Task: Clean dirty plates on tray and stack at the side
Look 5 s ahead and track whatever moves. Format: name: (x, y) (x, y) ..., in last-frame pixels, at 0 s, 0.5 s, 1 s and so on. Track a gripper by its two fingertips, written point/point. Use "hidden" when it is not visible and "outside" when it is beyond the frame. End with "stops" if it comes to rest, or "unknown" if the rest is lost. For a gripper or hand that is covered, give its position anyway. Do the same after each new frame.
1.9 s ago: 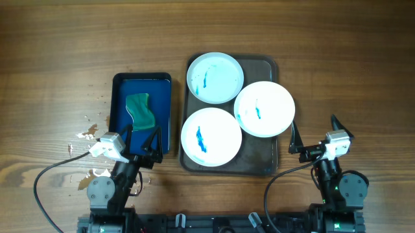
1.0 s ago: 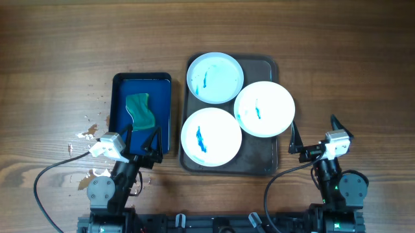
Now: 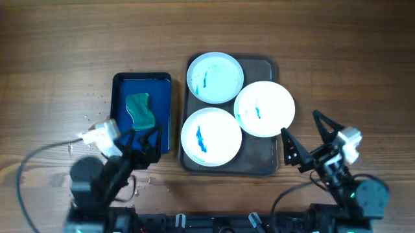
green sponge: (140, 112) (140, 112) (140, 112) (140, 112) (143, 116) (147, 122) (151, 128) (151, 129) (152, 125) (179, 121) (200, 127)
blue water tub: (140, 113) (140, 113) (140, 113) (140, 113) (142, 116) (145, 121) (147, 126) stops
robot's left gripper: (135, 129)/(160, 127) (132, 119)/(161, 107) (120, 120)/(152, 108) (125, 125)/(147, 113) (142, 113)/(142, 113) (136, 128)/(152, 122) (138, 128)/(155, 120) (148, 129)/(155, 126) (149, 131)/(149, 131) (171, 117)/(171, 117) (205, 133)/(205, 133)
robot's right gripper: (284, 127)/(314, 111) (251, 114)/(273, 116) (228, 145)/(244, 143) (241, 131)/(242, 131) (241, 131)/(241, 131) (241, 131)/(242, 131) (241, 132)/(242, 132) stops

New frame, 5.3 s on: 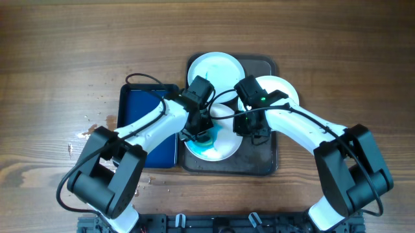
white plate: (213, 132) (216, 133) (215, 134) (215, 134) (214, 132) (214, 132) (215, 133) (216, 129) (184, 107) (159, 89) (163, 83)
green sponge: (204, 134) (211, 136) (208, 136) (215, 138) (200, 134) (198, 131) (200, 128) (141, 138) (139, 136) stops
robot's left gripper: (204, 132)/(204, 132) (208, 143)/(208, 143) (207, 129)/(207, 129) (219, 139)/(219, 139) (193, 140)/(193, 140) (218, 127)/(218, 127) (198, 127)/(198, 127) (125, 137)/(144, 124) (107, 123)/(134, 103) (101, 130)/(130, 110) (101, 131)/(130, 111)
robot's right gripper: (239, 131)/(245, 132) (240, 131)/(246, 132) (241, 131)/(246, 132) (241, 131)/(247, 132) (239, 132)/(245, 132) (241, 133)/(247, 133) (242, 131)/(242, 131) (249, 127)/(249, 127) (228, 95)/(228, 95) (183, 82)/(183, 81) (184, 78)/(184, 77)

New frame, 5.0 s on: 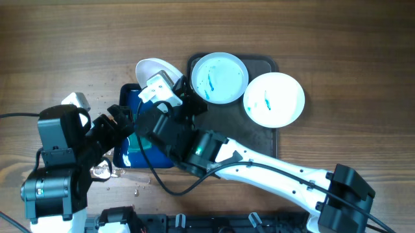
white plate: (163, 83) (163, 83) (158, 78) (175, 75) (239, 63) (294, 82) (328, 115) stops
white plate: (274, 100) (274, 100) (274, 100) (274, 100) (274, 100) (274, 100) (273, 100) (273, 99) (261, 105) (237, 121) (226, 127)
robot's left gripper: (101, 131)/(130, 111) (101, 131)/(130, 111) (101, 131)/(129, 111) (101, 131)/(129, 111) (101, 131)/(129, 111) (101, 130)/(129, 111) (101, 130)/(129, 111) (100, 130)/(129, 110) (100, 130)/(129, 110) (100, 129)/(129, 109) (118, 134)/(141, 117)
robot's right gripper: (184, 78)/(184, 77) (183, 77)/(183, 77) (173, 73)/(173, 73) (185, 69)/(185, 69) (224, 64)/(224, 64) (364, 108)/(364, 108) (338, 129)/(345, 135) (300, 85)/(316, 90) (307, 93)/(307, 93) (256, 128)/(257, 128) (239, 121)/(247, 121)

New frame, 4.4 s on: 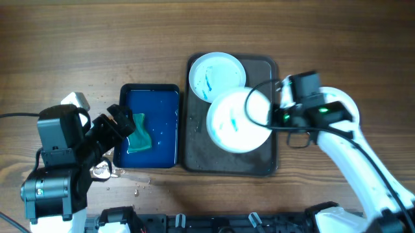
white plate: (239, 120) (228, 126) (217, 132) stops
green sponge: (138, 134) (138, 134) (138, 134) (138, 137) (139, 139) (140, 139) (139, 140) (141, 132) (163, 118) (200, 122) (214, 131)
robot's left gripper: (101, 130)/(129, 110) (119, 130)/(144, 112) (129, 137)/(143, 127) (139, 137)/(146, 133) (137, 141)/(146, 136) (130, 149)/(150, 138) (136, 138)/(141, 136) (137, 131)/(137, 131) (155, 120)/(155, 120) (208, 128)/(208, 128) (197, 136)/(197, 136)
robot's right gripper: (269, 120)/(269, 120) (241, 124)/(247, 124) (242, 123)/(249, 123) (245, 127)/(253, 127) (246, 128)/(254, 127) (248, 127)/(257, 127) (248, 128)/(258, 127) (243, 124)/(253, 122) (241, 128)/(241, 128) stops

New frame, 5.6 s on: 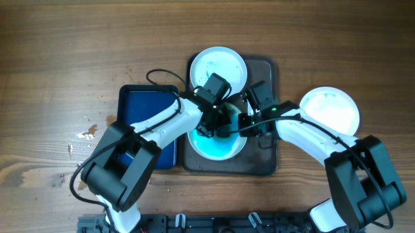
white plate: (217, 131) (216, 135) (216, 135) (217, 134) (180, 118) (147, 99) (148, 94) (150, 93) (148, 87) (277, 66) (329, 104)
green sponge: (224, 122) (224, 136) (202, 136) (153, 144) (141, 144) stops
robot's left gripper: (224, 127)/(224, 127) (215, 132)/(215, 132) (197, 138)/(197, 138) (142, 132)/(142, 132) (95, 118)/(126, 94) (86, 132)/(118, 107) stops
robot's right gripper: (245, 128)/(245, 127) (242, 129)/(242, 129) (243, 129)/(243, 129) (244, 131)/(244, 131) (215, 72)/(215, 72) (172, 84)/(172, 83) (167, 85)/(167, 85) (167, 80)/(167, 80) (173, 77)/(173, 77) (316, 71)/(316, 71) (351, 116)/(356, 121)

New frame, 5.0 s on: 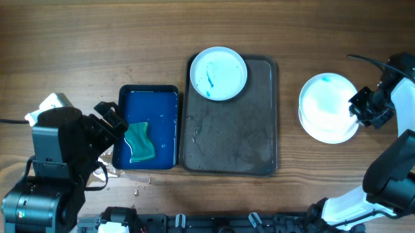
white plate: (329, 104) (330, 115) stops
pale blue plate: (219, 74) (219, 74) (227, 78) (225, 95) (224, 112) (222, 126) (222, 126) (222, 126) (220, 126) (219, 126) (212, 130)
green sponge: (139, 142) (139, 142) (139, 142) (139, 142) (139, 142) (140, 143) (142, 144) (143, 124) (169, 125) (215, 124) (193, 134)
robot's left gripper: (84, 132)/(115, 106) (84, 132)/(115, 106) (84, 132)/(115, 106) (84, 132)/(115, 107) (85, 132)/(116, 107) (124, 141)/(145, 127) (144, 139)/(144, 139) (142, 118)/(142, 118) (185, 105)/(185, 105) (213, 124)/(213, 124) (185, 132)/(185, 132)
robot's right gripper: (351, 116)/(356, 121) (225, 66)/(241, 62) (234, 70)/(249, 65) (248, 80)/(248, 80) (251, 120)/(252, 120) (249, 104)/(261, 102) (249, 110)/(261, 108) (247, 119)/(258, 118) (246, 122)/(246, 122) (245, 122)/(246, 122) (240, 126)/(240, 126)

